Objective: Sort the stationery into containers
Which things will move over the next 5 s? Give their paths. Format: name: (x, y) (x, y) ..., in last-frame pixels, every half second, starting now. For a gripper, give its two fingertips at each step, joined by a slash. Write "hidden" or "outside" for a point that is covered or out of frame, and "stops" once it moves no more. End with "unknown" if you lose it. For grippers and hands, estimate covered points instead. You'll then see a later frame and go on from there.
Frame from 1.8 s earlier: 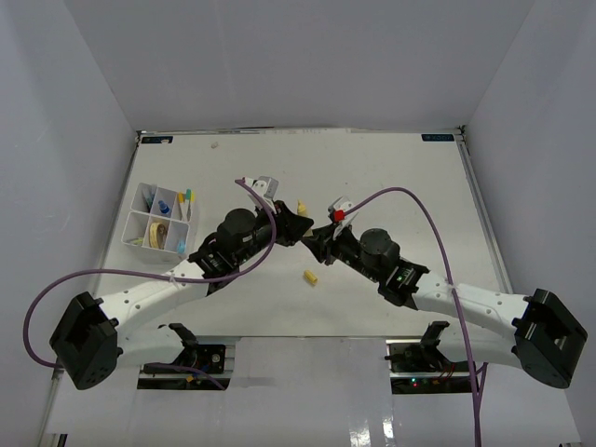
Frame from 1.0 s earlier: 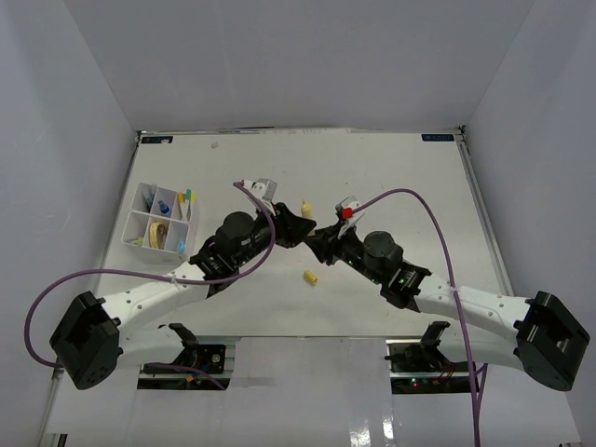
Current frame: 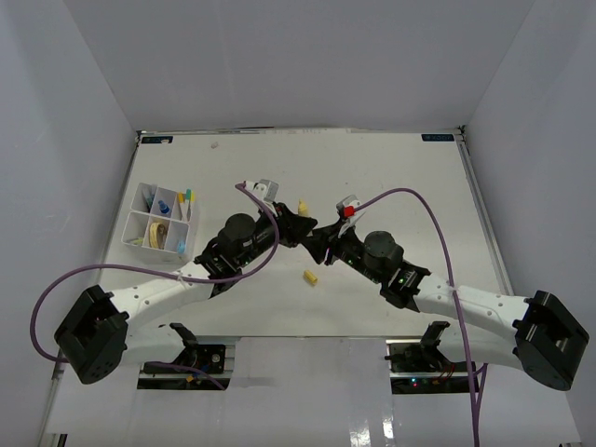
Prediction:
yellow highlighter body: (304, 217) (266, 209) (235, 218) (214, 220) (203, 219) (203, 219) (205, 220) (213, 221) (253, 230) (279, 235) (278, 241)
yellow highlighter cap: (310, 277) (310, 277) (310, 277) (310, 277) (310, 277) (311, 276) (312, 275) (313, 275) hidden (306, 195) (286, 208)
robot's left gripper: (313, 219)/(316, 220) (277, 213)/(281, 214) (236, 213)/(241, 214) (214, 220)/(219, 220) (205, 219)/(210, 219) (205, 219)/(210, 219) (206, 219)/(211, 219) (215, 220)/(220, 220) (260, 229)/(264, 232) (291, 235)/(292, 239) (289, 243)/(289, 248)
robot's right gripper: (300, 238)/(309, 231) (305, 255)/(328, 238) (300, 264)/(321, 247) (300, 283)/(317, 264) (302, 280)/(315, 265) (303, 279)/(315, 265) (309, 276)/(315, 269) (310, 274)/(314, 269) (306, 227)/(311, 223) (305, 199)/(309, 193) (284, 210)/(286, 204)

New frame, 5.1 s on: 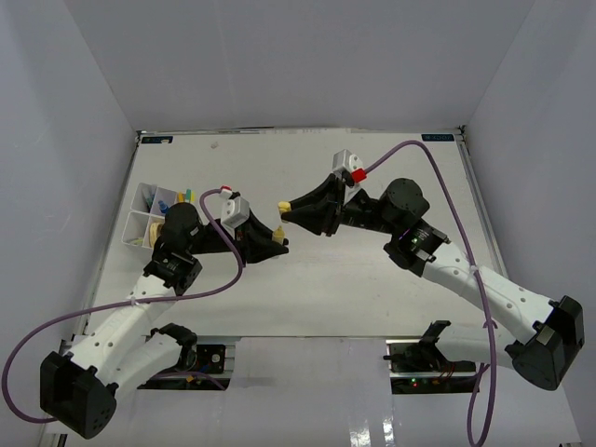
yellow highlighter cap: (284, 210) (281, 218) (279, 221) (277, 224) (276, 227) (274, 229) (273, 230) (273, 231) (276, 228) (279, 226) (281, 225)
robot's right gripper: (281, 212)/(283, 206) (279, 220)/(280, 213) (276, 222)/(276, 216) (276, 227)/(276, 221) (273, 229)/(273, 224) (271, 232)/(271, 226) (271, 233)/(271, 227) (271, 234)/(270, 228) (272, 231)/(272, 225) (276, 231)/(277, 225) (277, 231)/(277, 225)

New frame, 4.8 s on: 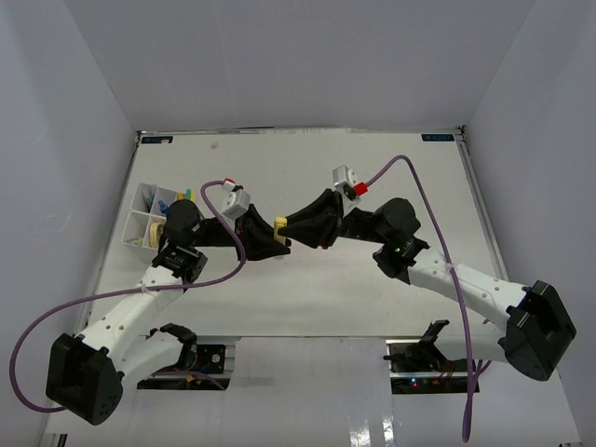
robot's left gripper: (291, 242)/(290, 247) (292, 240)/(291, 245) (292, 238)/(292, 243) (289, 246)/(289, 250) (287, 254)/(287, 259) (287, 252)/(287, 256) (287, 249)/(287, 253) (288, 242)/(288, 247) stops
robot's right gripper: (277, 231)/(277, 225) (277, 230)/(277, 223) (278, 228)/(278, 222) (276, 233)/(276, 227) (274, 241)/(274, 236) (276, 251)/(276, 242) (279, 260)/(279, 244) (283, 254)/(285, 233) (281, 236)/(283, 208) (272, 233)/(272, 207) (270, 230)/(269, 212)

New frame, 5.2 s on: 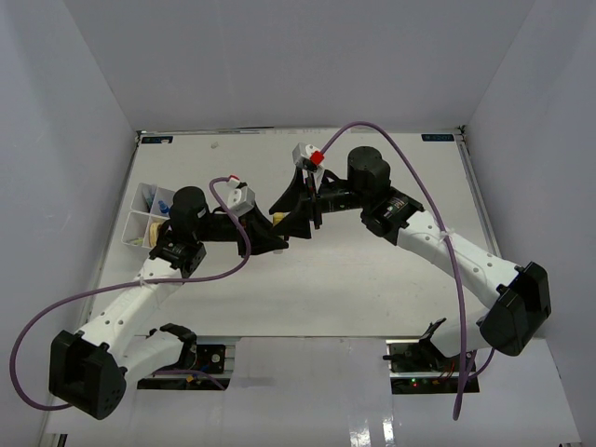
robot's left gripper: (289, 239)/(289, 244) (289, 239)/(289, 244) (289, 239)/(289, 244) (291, 237)/(291, 242) (294, 233)/(293, 238) (295, 232)/(294, 236) (295, 230)/(295, 235) (295, 231)/(294, 235) (295, 229)/(294, 234) (293, 228)/(293, 233) (288, 240)/(288, 245)
robot's right gripper: (269, 230)/(268, 211) (269, 225)/(268, 213) (268, 222)/(268, 216) (271, 222)/(270, 215) (274, 219)/(274, 212) (275, 218)/(275, 211) (274, 218)/(275, 211) (275, 219)/(275, 212) (275, 218)/(276, 210) (272, 217)/(273, 209) (267, 228)/(267, 221)

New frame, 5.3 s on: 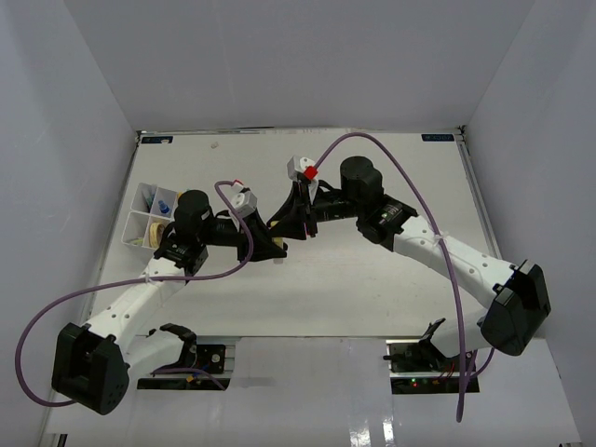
yellow highlighter body: (277, 245) (276, 241) (276, 231) (270, 221) (265, 215) (264, 217) (260, 205) (260, 198) (263, 197) (261, 194) (260, 192)
yellow highlighter cap: (276, 231) (275, 227) (273, 218) (267, 208) (262, 202) (264, 205) (257, 193) (254, 184) (255, 180) stops
robot's left gripper: (287, 247)/(287, 251) (286, 244)/(286, 248) (287, 236)/(287, 240) (281, 216)/(282, 221) (274, 216)/(277, 220) (273, 219)/(276, 223) (268, 207)/(271, 210) (269, 200)/(272, 201) (272, 197)/(275, 198) stops
robot's right gripper: (267, 235)/(266, 228) (271, 243)/(271, 232) (288, 260)/(288, 246) (303, 270)/(305, 253) (299, 245)/(308, 219) (273, 211)/(287, 188) (278, 233)/(291, 211) (268, 229)/(281, 207) (259, 221)/(272, 199) (260, 211)/(269, 198) (258, 210)/(266, 199)

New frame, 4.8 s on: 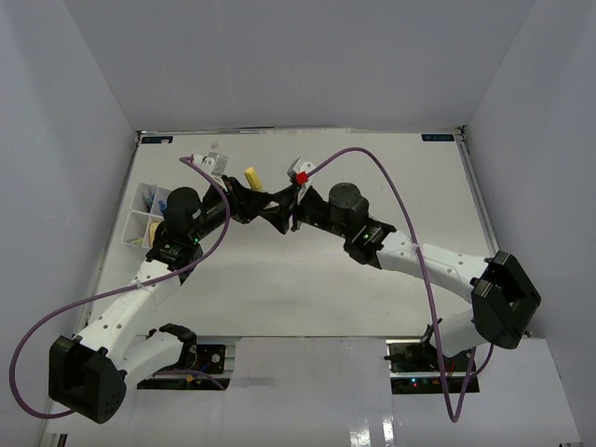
yellow highlighter body: (261, 193) (259, 192) (261, 195) (264, 200) (269, 206) (267, 206) (266, 207) hidden hidden hidden hidden
yellow highlighter cap: (252, 178) (250, 178) (252, 182) (255, 186) (260, 191) (259, 191) (258, 191) hidden hidden hidden hidden
robot's left gripper: (270, 194)/(273, 195) (268, 194)/(272, 195) (268, 197)/(274, 199) (262, 198)/(275, 203) (254, 186)/(269, 190) (264, 190)/(269, 191) (263, 190)/(267, 191) (225, 196)/(231, 196) (199, 208)/(205, 208) (170, 215)/(177, 214) (165, 214)/(172, 212)
robot's right gripper: (258, 212)/(267, 198) (260, 207)/(265, 200) (262, 211)/(267, 205) (266, 214)/(271, 208) (270, 218)/(275, 212) (270, 218)/(275, 212) (268, 228)/(286, 206) (301, 235)/(323, 215) (324, 243)/(348, 225) (334, 248)/(358, 232) (335, 249)/(358, 232)

